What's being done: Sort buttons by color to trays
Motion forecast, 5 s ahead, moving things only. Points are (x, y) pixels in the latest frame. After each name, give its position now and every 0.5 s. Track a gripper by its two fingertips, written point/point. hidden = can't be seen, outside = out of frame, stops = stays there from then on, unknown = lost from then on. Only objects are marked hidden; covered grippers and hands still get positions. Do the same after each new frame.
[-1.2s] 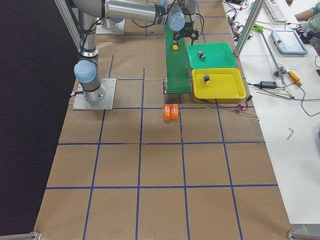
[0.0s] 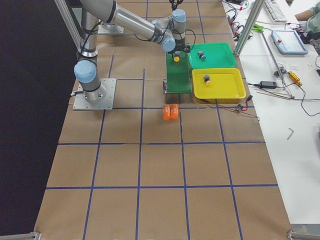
yellow push button: (177, 57) (179, 59) (182, 61) (188, 65) (200, 71) (212, 77) (217, 79) stops
green push button: hidden hidden hidden hidden hidden (174, 34) (174, 39) (175, 45) (175, 48) (175, 52) (176, 56)
robot's left gripper: (175, 9)/(171, 9) (175, 18)/(171, 17) (176, 21)/(169, 21) (176, 10)/(167, 12) outside/(167, 2) outside outside stops
robot's right gripper: (173, 57)/(185, 56) (173, 62)/(184, 62) (178, 64)/(183, 64) (187, 63)/(193, 62) (207, 70)/(212, 68) (215, 76)/(220, 73) (210, 68)/(222, 64) (189, 55)/(202, 54) (174, 45)/(187, 45) (171, 45)/(183, 45) (169, 55)/(181, 54)

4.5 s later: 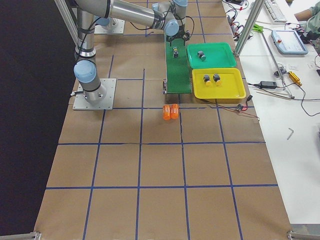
green push button: (175, 52) (176, 57) (178, 60) (183, 61) (189, 61) (197, 59) (205, 56) (210, 55) stops
robot's right gripper: (171, 46)/(183, 45) (169, 55)/(181, 54) (172, 61)/(181, 61) (177, 66)/(181, 66) (186, 61)/(191, 60) (204, 57)/(209, 55) (211, 52)/(215, 51) (206, 48)/(216, 46) (195, 42)/(208, 42) (177, 33)/(189, 39) (172, 32)/(177, 42)

